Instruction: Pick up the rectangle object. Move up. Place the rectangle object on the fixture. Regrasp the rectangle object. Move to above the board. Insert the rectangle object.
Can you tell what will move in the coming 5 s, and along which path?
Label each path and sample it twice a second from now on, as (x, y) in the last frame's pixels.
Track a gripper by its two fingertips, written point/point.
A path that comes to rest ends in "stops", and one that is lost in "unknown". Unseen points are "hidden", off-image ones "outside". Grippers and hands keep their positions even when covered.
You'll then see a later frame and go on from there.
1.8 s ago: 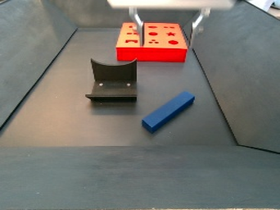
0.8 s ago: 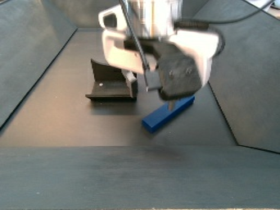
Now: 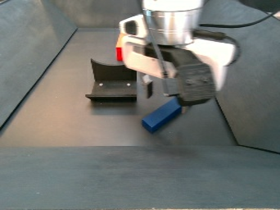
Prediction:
blue rectangular block: (168, 112) (168, 112) (168, 112) (175, 117) (175, 116) (174, 115) (174, 108) (176, 94) (178, 77) (182, 55) (170, 24)
gripper: (152, 97)/(184, 110) (153, 99)/(183, 113) (161, 99)/(191, 113) (170, 108)/(188, 117) (173, 109)/(186, 115) (173, 107)/(186, 113) (173, 102)/(186, 109) (175, 88)/(189, 95) (176, 73)/(192, 79) (182, 48)/(200, 55) (166, 19)/(184, 23)

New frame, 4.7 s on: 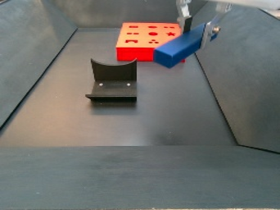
blue rectangular block: (184, 46) (160, 10) (148, 1) (139, 5) (129, 15) (119, 25) (114, 42) (115, 61) (114, 65) stops
gripper: (182, 40)/(201, 46) (156, 7)/(175, 10) outside outside (113, 19)/(130, 19) (103, 19)/(120, 20) (106, 33)/(122, 33) (106, 59)/(121, 58) (105, 61)/(120, 61) (95, 54)/(127, 54) (89, 28)/(126, 27)

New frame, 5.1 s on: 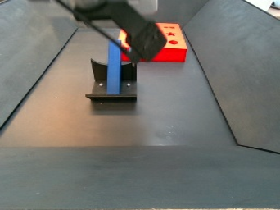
gripper: (89, 24)/(126, 23) outside outside outside outside outside outside outside (96, 28)/(130, 25) (98, 50)/(129, 48) (108, 60)/(121, 60)

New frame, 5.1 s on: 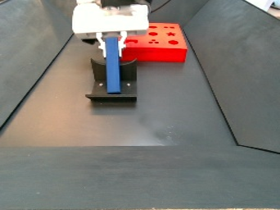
blue rectangular block: (113, 65) (110, 40) (108, 17) (105, 4) hidden hidden hidden hidden hidden hidden (143, 2)
gripper: (107, 58)/(121, 57) (104, 34)/(119, 33) (100, 6)/(116, 4) outside outside outside outside outside outside outside outside

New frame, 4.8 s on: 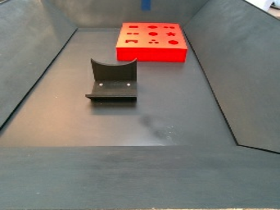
blue rectangular block: (146, 1) (138, 4) (133, 6) (134, 7) (135, 8) (136, 8) (135, 8) (133, 9) (132, 10) (132, 12) (133, 13)

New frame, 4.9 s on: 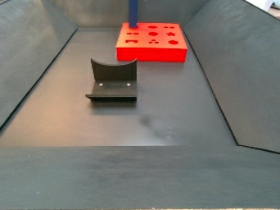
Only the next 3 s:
blue rectangular block: (133, 13) (135, 14) (137, 14) (139, 14) (144, 13) (143, 15) (141, 17)
red board with shaped holes: (152, 42) (152, 42) (152, 42) (153, 43) (156, 41) (158, 43) (158, 43)
gripper: outside outside outside/(144, 2) (135, 3)/(145, 5) (142, 1)/(151, 3) (140, 4)/(150, 5) (137, 6)/(147, 7)

